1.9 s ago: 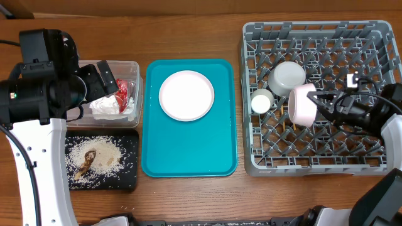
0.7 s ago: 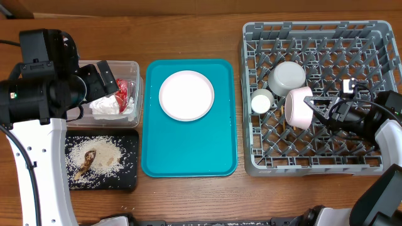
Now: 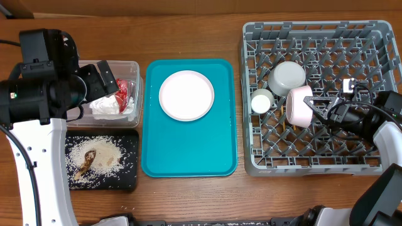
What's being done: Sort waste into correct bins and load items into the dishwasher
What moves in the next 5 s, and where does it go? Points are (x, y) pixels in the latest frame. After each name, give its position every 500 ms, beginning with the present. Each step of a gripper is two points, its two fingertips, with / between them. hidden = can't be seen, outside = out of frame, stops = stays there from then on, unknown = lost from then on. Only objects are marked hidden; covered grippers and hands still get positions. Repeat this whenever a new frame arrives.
pink bowl: (300, 107) (300, 105) (302, 106) (306, 108) (310, 109) (306, 109) (306, 109) (306, 109) (309, 108) (313, 107) (314, 107)
robot's right gripper: (304, 100)/(304, 100) (305, 98)/(305, 99) (306, 99)/(306, 99) (309, 98)/(309, 100) (330, 95)/(332, 100) (337, 96)/(340, 104) (354, 83)/(355, 86) (296, 94)/(296, 94) (297, 119)/(297, 119) (315, 115)/(315, 115) (320, 99)/(321, 99)

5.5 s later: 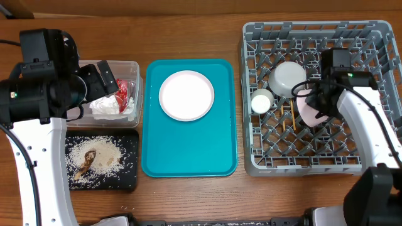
pink plate: (187, 95) (187, 95) (187, 95) (187, 95) (187, 95) (187, 95) (187, 95) (187, 95) (186, 98) (182, 110) (177, 123)
robot's right gripper: (322, 107)/(323, 107) (297, 110)/(298, 111) (238, 98)/(247, 100) (170, 120)/(187, 106) (182, 102)/(184, 101) (212, 83)/(214, 83) (211, 76)/(217, 76) (209, 85)/(216, 84) (211, 94)/(214, 93) (209, 103)/(210, 103) (203, 118)/(204, 118)

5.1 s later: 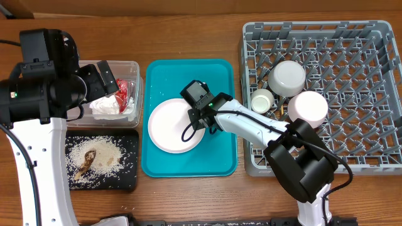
pink plate: (177, 126) (176, 126) (177, 108) (218, 60) (305, 31) (352, 34) (347, 43) (339, 49) (334, 52) (340, 53) (337, 54)
robot's right gripper: (203, 118)/(204, 118) (201, 120)/(203, 119) (203, 104)/(203, 104) (250, 58)/(251, 58) (342, 43)/(342, 43) (372, 46)/(372, 46) (361, 50)/(361, 50) (353, 53)/(353, 53) (345, 54)/(345, 54) (347, 50)/(349, 50) (325, 48)/(330, 47)

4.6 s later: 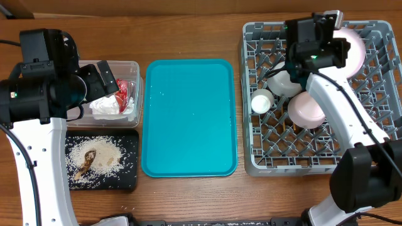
pink plate: (341, 53) (336, 54) (334, 54) (334, 54) (334, 54) (334, 55) (334, 55) (336, 53) (348, 43) (360, 32) (348, 27)
robot's right gripper: (346, 49)/(347, 49) (325, 51)/(331, 50) (343, 57)/(360, 62) (361, 58)/(373, 63) (357, 67)/(361, 69) (357, 69)/(359, 70) (357, 70)/(359, 71) (357, 70)/(359, 71) (358, 69)/(358, 69) (386, 45)/(386, 45) (376, 24)/(376, 24)

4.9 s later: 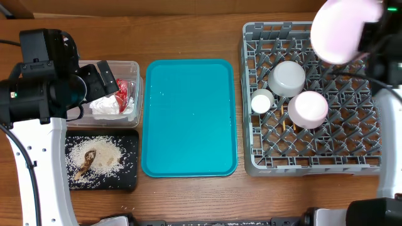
pink plate: (347, 28) (349, 26) (323, 39) (320, 43) (318, 48) (316, 55) (313, 58) stops
robot's right gripper: (385, 26)/(385, 26) (364, 21)/(364, 21) (336, 30)/(337, 30) (329, 31)/(330, 31) (326, 35)/(326, 35) (322, 43)/(322, 43) (316, 45)/(327, 36) (315, 38)/(336, 25) (280, 46)/(304, 31) (224, 67)/(253, 58) (217, 73)/(246, 65)

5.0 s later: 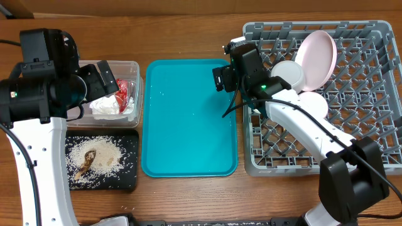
robot's right gripper: (217, 73)/(246, 65) (218, 73)/(246, 65) (235, 56)/(271, 46) (316, 99)/(364, 88) (303, 125)/(335, 126) (303, 120)/(334, 120) (290, 127)/(322, 126) stops

